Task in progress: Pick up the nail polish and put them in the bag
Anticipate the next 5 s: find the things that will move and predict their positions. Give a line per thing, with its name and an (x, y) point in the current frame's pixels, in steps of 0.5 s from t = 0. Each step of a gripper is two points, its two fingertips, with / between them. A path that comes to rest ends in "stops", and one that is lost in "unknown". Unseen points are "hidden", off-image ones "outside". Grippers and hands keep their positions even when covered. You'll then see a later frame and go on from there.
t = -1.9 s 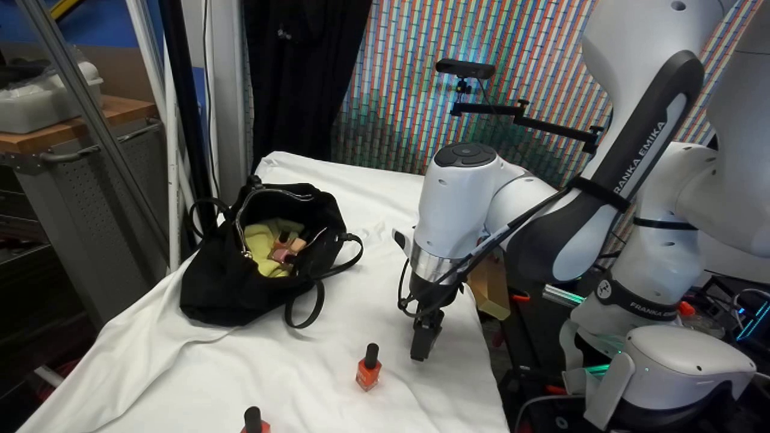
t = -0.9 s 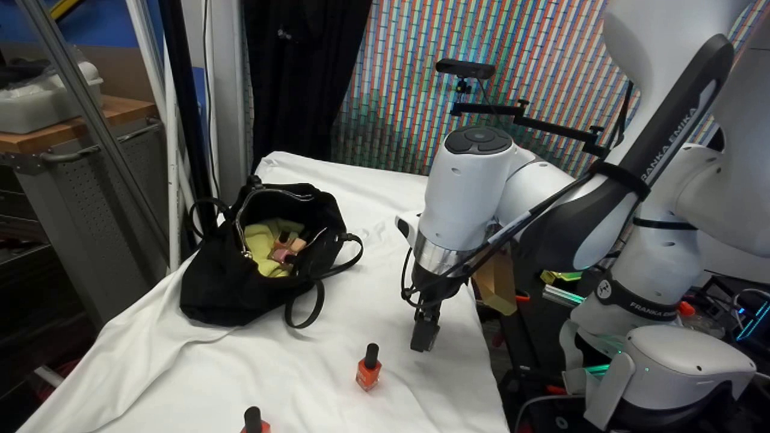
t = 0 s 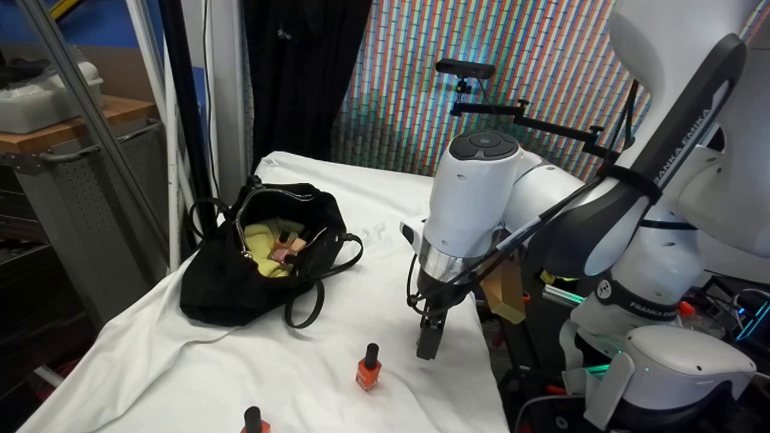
dark red nail polish bottle: (426, 336) (426, 336) (426, 336) (426, 336) (426, 337) (426, 333) (413, 310) (380, 265) (345, 248) (309, 239) (274, 231)
gripper: (430, 313)/(423, 355) (432, 316)/(426, 359) (427, 321)/(424, 363) (428, 322)/(424, 363) (427, 329)/(424, 358) (425, 331)/(422, 348) (415, 311)/(412, 328) (380, 264)/(375, 280) (345, 229)/(339, 243) (310, 223)/(304, 238) (279, 230)/(273, 244)

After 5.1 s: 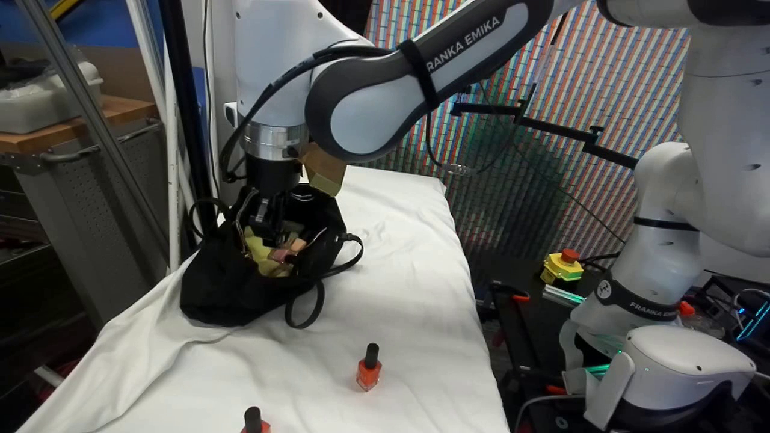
dark red nail polish bottle: (269, 230) (269, 254) (276, 265) stops
gripper: (276, 230)/(270, 245) (264, 222)/(253, 243) (267, 211)/(251, 245) (297, 214)/(281, 252) (342, 235)/(324, 276) (376, 271)/(357, 311) (380, 299)/(355, 341) (377, 318)/(344, 360) (383, 332)/(351, 372) (384, 345)/(354, 386) (379, 350)/(350, 391)

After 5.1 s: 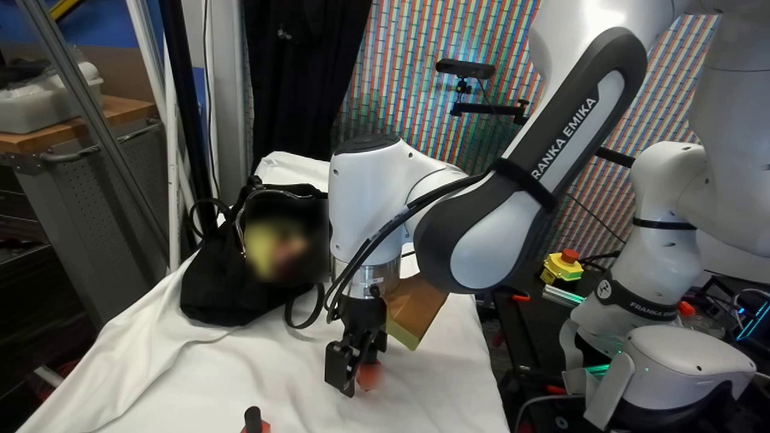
gripper: (378, 349)/(349, 391) (377, 354)/(348, 396) (374, 354)/(346, 396) (376, 348)/(348, 393) (377, 347)/(348, 393) (385, 347)/(357, 393) (386, 355)/(360, 402) (385, 355)/(361, 403) (385, 354)/(361, 400) (383, 353)/(360, 399) (381, 353)/(356, 397)

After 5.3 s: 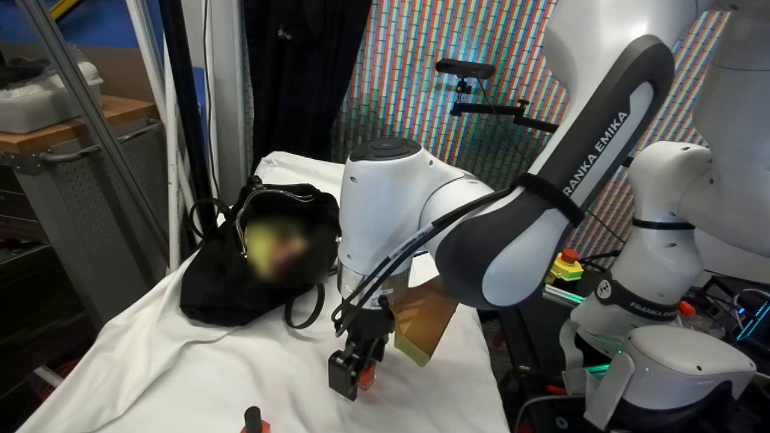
orange nail polish bottle with black cap: (366, 368) (365, 369) (363, 369) (339, 318) (313, 258) (291, 228) (275, 226) (270, 238) (265, 250) (262, 256) (262, 256)
gripper: (376, 357)/(350, 395) (367, 374)/(353, 393) (367, 369)/(353, 388) (347, 327)/(331, 343) (319, 258)/(303, 269) (298, 222)/(282, 232) (279, 229)/(264, 240) (276, 222)/(248, 245) (287, 223)/(254, 252) (311, 239)/(280, 272) (344, 262)/(315, 300)

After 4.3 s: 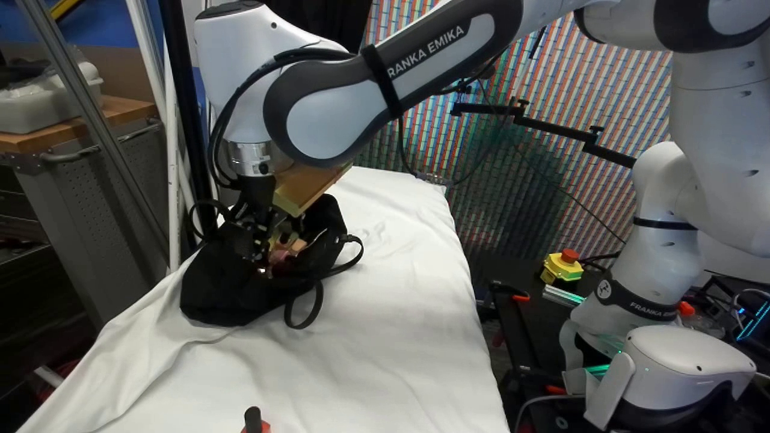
gripper: (297, 231)/(266, 262) (329, 249)/(299, 284) (357, 285)/(331, 332) (367, 324)/(347, 383) (363, 354)/(343, 419) (371, 382)/outside (380, 401)/outside (386, 418)/outside (386, 425)/outside (390, 430)/outside (385, 426)/outside

